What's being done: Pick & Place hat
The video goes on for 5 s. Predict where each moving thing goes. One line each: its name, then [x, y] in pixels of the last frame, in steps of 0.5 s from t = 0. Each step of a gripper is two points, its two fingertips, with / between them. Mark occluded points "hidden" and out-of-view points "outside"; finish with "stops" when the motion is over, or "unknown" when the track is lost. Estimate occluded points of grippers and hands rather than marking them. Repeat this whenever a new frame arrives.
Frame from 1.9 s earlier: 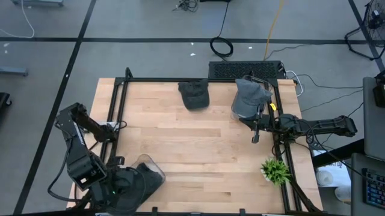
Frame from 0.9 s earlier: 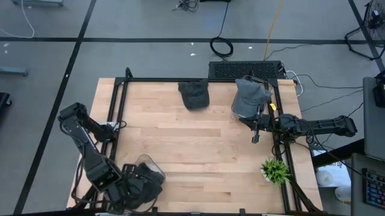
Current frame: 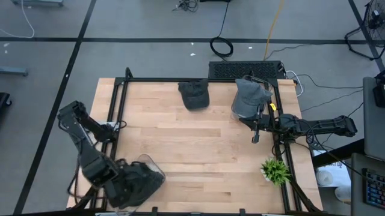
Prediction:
black baseball cap: [139, 185] [140, 184] [144, 180] stops
robot's left gripper: [131, 184]/[132, 190] [121, 192]/[122, 192] [129, 180]/[129, 180] [133, 179]/[133, 180] [127, 181]/[128, 182] [149, 149]/[149, 151] [176, 101]/[179, 105] [188, 81]/[191, 86] [194, 87]/[197, 94] [191, 89]/[194, 95] [193, 95]/[193, 95]

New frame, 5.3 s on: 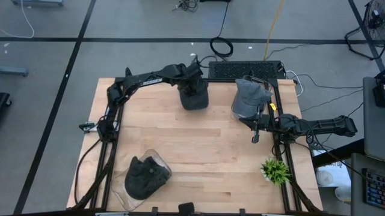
black baseball cap: [194, 95] [195, 100] [197, 106] [198, 112] [199, 120] [194, 131] [178, 146] [151, 169] [141, 179] [138, 180] [136, 177]
robot's left gripper: [194, 94]/[194, 94] [194, 98]/[194, 98] [192, 105]/[192, 105] [193, 107]/[193, 107] [194, 115]/[194, 115] [191, 123]/[191, 123] [174, 141]/[174, 141] [144, 166]/[144, 166] [133, 177]/[133, 178] [132, 183]/[131, 183] [127, 181]/[127, 183]

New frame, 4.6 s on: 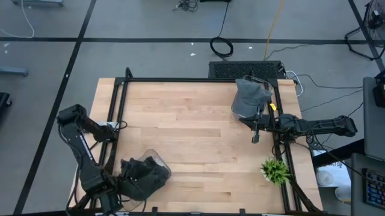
robot's left gripper: [130, 182]/[130, 183] [127, 182]/[126, 185] [129, 184]/[128, 187] [145, 153]/[145, 155] [138, 107]/[139, 108] [149, 122]/[149, 123] [144, 116]/[144, 117] [142, 113]/[142, 114] [148, 115]/[148, 116] stops
robot's right gripper: [239, 119]/[239, 119] [239, 119]/[239, 119] [239, 119]/[239, 119] [239, 119]/[239, 119] [239, 119]/[239, 119] [239, 119]/[239, 119] [239, 119]/[239, 119] [240, 118]/[240, 118] [238, 129]/[238, 129] [240, 131]/[240, 131] [241, 137]/[241, 137]

